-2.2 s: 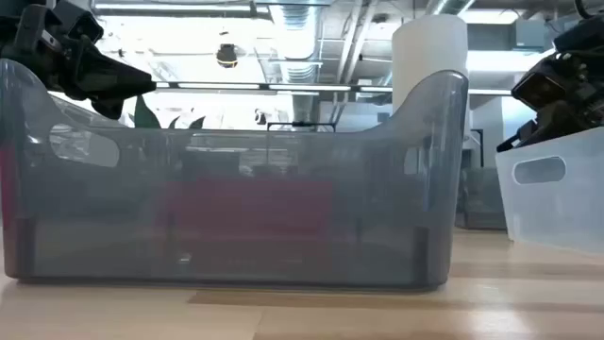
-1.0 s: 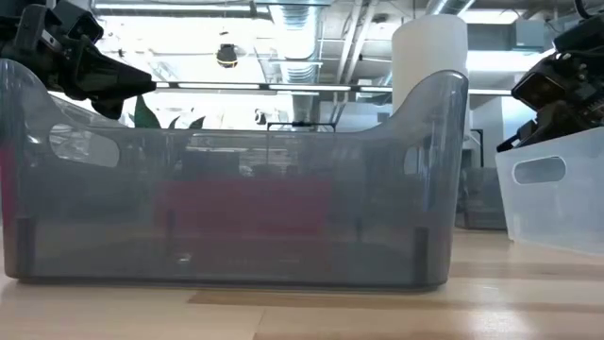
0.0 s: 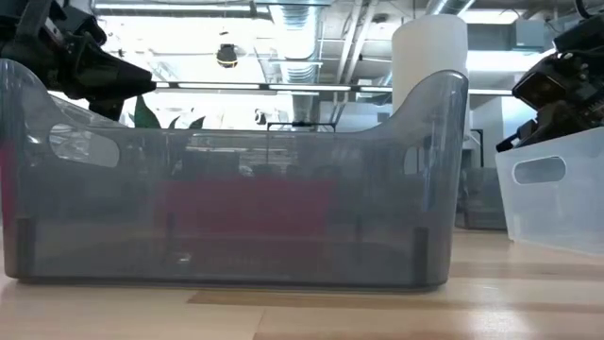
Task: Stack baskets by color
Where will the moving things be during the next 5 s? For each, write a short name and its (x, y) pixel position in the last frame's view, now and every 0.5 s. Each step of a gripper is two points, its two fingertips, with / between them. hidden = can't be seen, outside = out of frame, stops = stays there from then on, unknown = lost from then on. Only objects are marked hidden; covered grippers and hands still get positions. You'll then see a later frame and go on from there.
red plastic basket: (261, 209) (261, 209) (261, 209) (261, 209) (261, 209) (261, 209) (261, 209) (261, 209) (262, 208) (268, 184) (279, 93)
robot's left gripper: (155, 87)/(151, 80) (162, 63)/(160, 56) (169, 51)/(166, 45) (191, 45)/(185, 35) (215, 88)/(204, 84) (260, 120)/(250, 117) (283, 178)/(274, 180) (278, 190)/(272, 189) (263, 200)/(260, 200) (273, 183)/(273, 183) (261, 83)/(261, 83)
robot's right gripper: (511, 171)/(508, 173) (461, 62)/(459, 63) (419, 26)/(418, 29) (401, 39)/(399, 51) (469, 31)/(458, 54) (475, 27)/(462, 47) (477, 32)/(463, 49) (478, 33)/(465, 50) (478, 35)/(466, 51) (479, 40)/(468, 53) (469, 44)/(461, 55)

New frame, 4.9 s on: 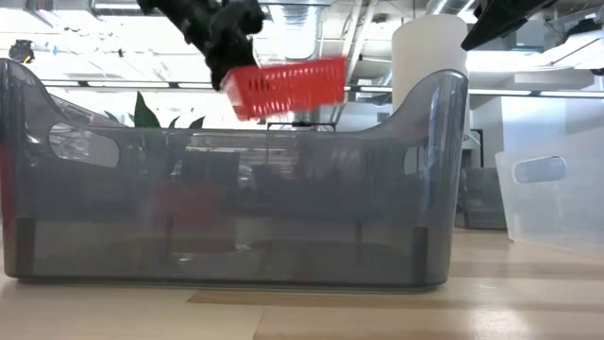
red plastic basket: (285, 88) (255, 112) (225, 136) (204, 153) (199, 161) (198, 173) (198, 178) (197, 183) (196, 193) (195, 198) (195, 198)
robot's left gripper: (268, 94)/(268, 94) (211, 94)/(211, 94) (194, 124)/(194, 124) (179, 139)/(179, 139) (162, 151)/(162, 151) (168, 161)/(169, 161) (159, 162)/(176, 163) (167, 161)/(168, 161) (158, 179)/(161, 179) (167, 158)/(189, 158) (216, 110)/(227, 96)
robot's right gripper: (473, 43)/(464, 54) (461, 60)/(454, 68) (472, 68)/(463, 74) (477, 70)/(467, 75) (476, 69)/(466, 74) (476, 70)/(466, 75) (476, 70)/(466, 75) (476, 70)/(466, 75) (476, 70)/(466, 75) (477, 70)/(466, 75) (483, 72)/(472, 77)

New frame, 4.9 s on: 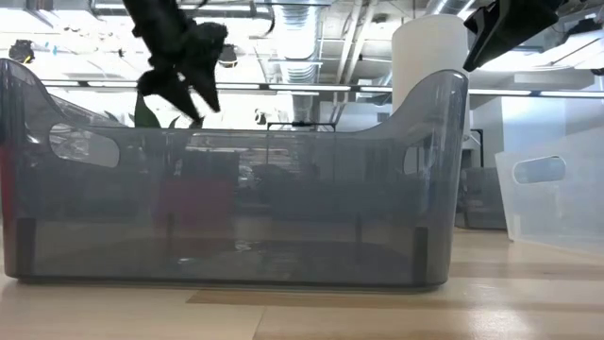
clear plastic bin: (580, 191) (580, 191) (580, 191) (580, 190) (581, 190) (582, 190) (582, 190) (582, 190) (581, 190) (566, 179) (527, 104)
robot's left gripper: (201, 122)/(216, 112) (186, 97)/(171, 81) (143, 130)/(126, 128) (154, 129)/(138, 125) (157, 129)/(142, 124) (211, 93)/(201, 77) (401, 32)/(412, 4) (513, 108)/(547, 91) (514, 160)/(549, 152) (520, 175)/(525, 174) (466, 97)/(466, 97)
robot's right gripper: (477, 71)/(467, 75) (560, 68)/(543, 83) (573, 46)/(554, 66) outside/(600, 132) outside/(587, 170) outside/(581, 127) outside outside outside outside outside

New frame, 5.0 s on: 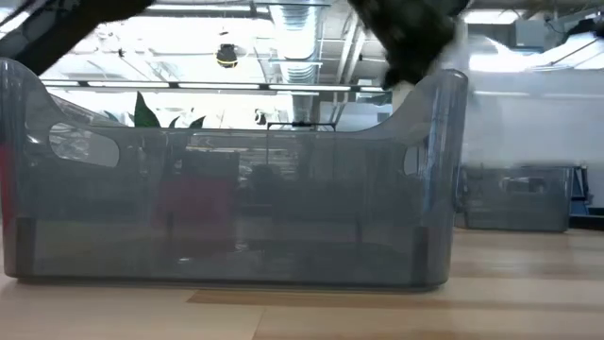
clear plastic bin: (527, 104) (338, 19) (173, 9) (97, 90) (80, 114) (80, 126) (80, 150) (82, 160) (91, 164) (91, 169) (91, 172)
robot's left gripper: (466, 97)/(466, 97) (299, 6)/(299, 6) outside (80, 71)/(80, 71) (80, 82)/(80, 82) (90, 94)/(90, 94) (90, 112)/(90, 112) (89, 126)/(89, 126) (96, 114)/(96, 114) (94, 143)/(93, 143) (117, 122)/(103, 119)

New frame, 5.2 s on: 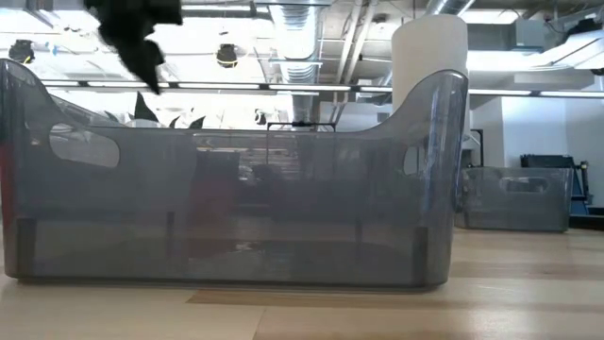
gray translucent bin: (233, 194) (233, 194) (233, 194) (233, 194) (232, 193) (226, 190) (347, 25) (332, 99) (315, 131) (308, 149) (304, 161)
gray translucent bin: (323, 198) (323, 198) (323, 198) (323, 198) (323, 198) (323, 198) (323, 198) (323, 198) (321, 198) (312, 198) (303, 198)
robot's left gripper: (158, 96)/(151, 85) (246, 83)/(236, 63) (272, 142)/(259, 123) (272, 136)/(262, 118) (278, 186)/(269, 175) (288, 158)/(288, 157) (363, 21)/(363, 21) (337, 81)/(337, 81) (321, 119)/(321, 119) (307, 133)/(307, 133) (304, 153)/(304, 153)
robot's right gripper: outside outside/(503, 1) (522, 6)/(507, 16) (524, 9)/(509, 19) (530, 9)/(514, 20) (530, 9)/(514, 20) (530, 9)/(514, 20) (530, 10)/(513, 19) (507, 32)/(495, 37) (495, 42)/(485, 45) (495, 43)/(486, 46)

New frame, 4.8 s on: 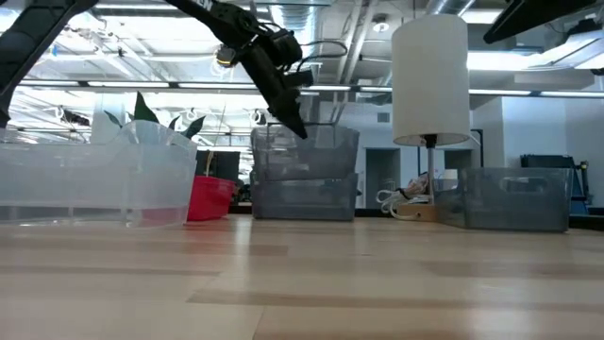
gray translucent bin: (305, 156) (303, 170) (302, 183) stops
gray translucent bin: (503, 199) (503, 199) (503, 199) (503, 199) (503, 199) (503, 199) (493, 182) (476, 152) (460, 122) (405, 70) (357, 52)
robot's left gripper: (304, 137)/(304, 137) (310, 158)/(310, 158) (311, 157)/(311, 158) (318, 129)/(320, 128) (281, 101)/(280, 86) (254, 72)/(248, 49) (220, 24)/outside (214, 56)/(194, 29) (240, 44)/(223, 18) (248, 49)/(239, 42) (234, 32)/(232, 24)
robot's right gripper: (495, 42)/(485, 46) (503, 45)/(491, 49) (503, 45)/(492, 49) (515, 73)/(496, 82) (518, 129)/(506, 131) (519, 161)/(542, 154) (524, 199)/(555, 195) (526, 205)/(535, 204) (484, 166)/(485, 166) (405, 56)/(405, 56) (327, 61)/(327, 61)

